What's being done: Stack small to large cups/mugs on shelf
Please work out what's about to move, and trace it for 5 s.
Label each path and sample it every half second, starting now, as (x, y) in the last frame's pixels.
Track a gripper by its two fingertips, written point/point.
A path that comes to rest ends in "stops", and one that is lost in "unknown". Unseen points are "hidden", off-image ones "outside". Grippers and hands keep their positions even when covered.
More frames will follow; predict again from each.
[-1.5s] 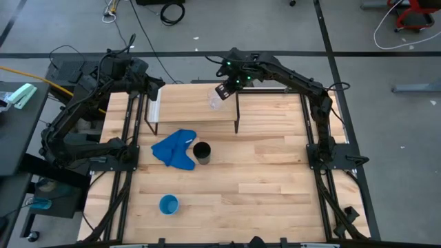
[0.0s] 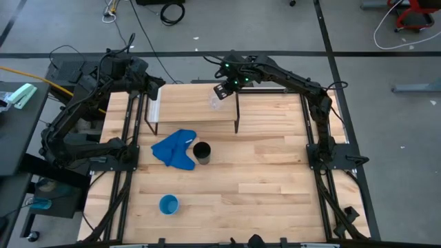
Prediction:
right gripper: (218, 93)/(214, 88) (217, 93)/(214, 88) (217, 92)/(213, 88) (219, 90)/(215, 85) (226, 90)/(223, 86) (235, 95)/(234, 92) (233, 101)/(232, 98) (228, 106)/(227, 104) (224, 111)/(224, 108) (222, 107)/(222, 105) (222, 102)/(222, 100)

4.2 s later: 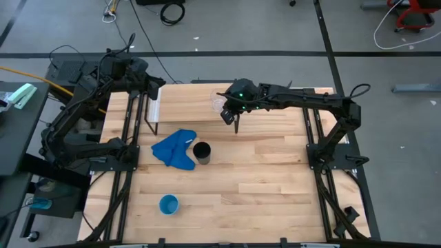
left gripper: (166, 83)/(165, 81) (166, 83)/(165, 81) (166, 83)/(165, 81) (168, 97)/(168, 95) (161, 120)/(161, 118) (151, 132)/(151, 130) (158, 163)/(160, 160) (168, 195)/(174, 188) (169, 202)/(177, 193) (170, 207)/(180, 198) (171, 207)/(180, 199)
right gripper: (223, 110)/(223, 107) (222, 105)/(222, 102) (224, 100)/(224, 97) (244, 97)/(244, 95) (269, 108)/(269, 107) (276, 122)/(276, 121) (279, 133)/(279, 132) (279, 135)/(279, 134) stops

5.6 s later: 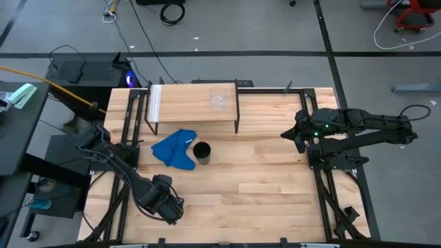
blue plastic cup: hidden hidden (172, 203) (175, 179) (186, 122) (184, 93) (189, 96) stops
left gripper: (172, 207)/(180, 200) (173, 205)/(178, 200) (175, 203)/(178, 200) (175, 178)/(177, 175) (182, 120)/(183, 116) (183, 89)/(185, 85) (191, 92)/(194, 89) (194, 94)/(197, 91) stops

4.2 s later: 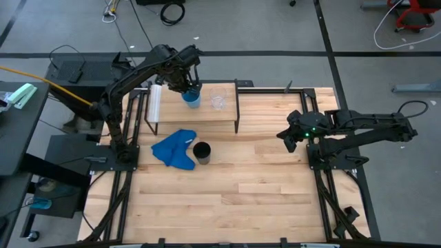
tall grey tumbler: (202, 153) (202, 153) (202, 153) (202, 153) (202, 153) (202, 153) (202, 153) (202, 153) (202, 153) (201, 149) (194, 135)
left gripper: (194, 94)/(198, 91) (193, 94)/(198, 91) (192, 95)/(199, 90) (186, 94)/(192, 86) (187, 126)/(192, 117) (197, 146)/(205, 138) (201, 150)/(209, 143) (203, 152)/(210, 146) (205, 153)/(210, 148) (202, 146)/(205, 144) (193, 132)/(196, 129)

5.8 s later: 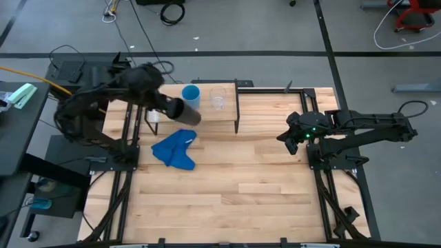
tall grey tumbler: (183, 112) (173, 95) (163, 78) (159, 77) (160, 87) (159, 95) stops
left gripper: (179, 109)/(181, 105) (169, 92)/(171, 88) (158, 74)/(161, 71) (156, 73)/(159, 69) (158, 82)/(161, 79) (158, 90)/(161, 87) (158, 92)/(162, 89) (160, 92)/(163, 89) stops

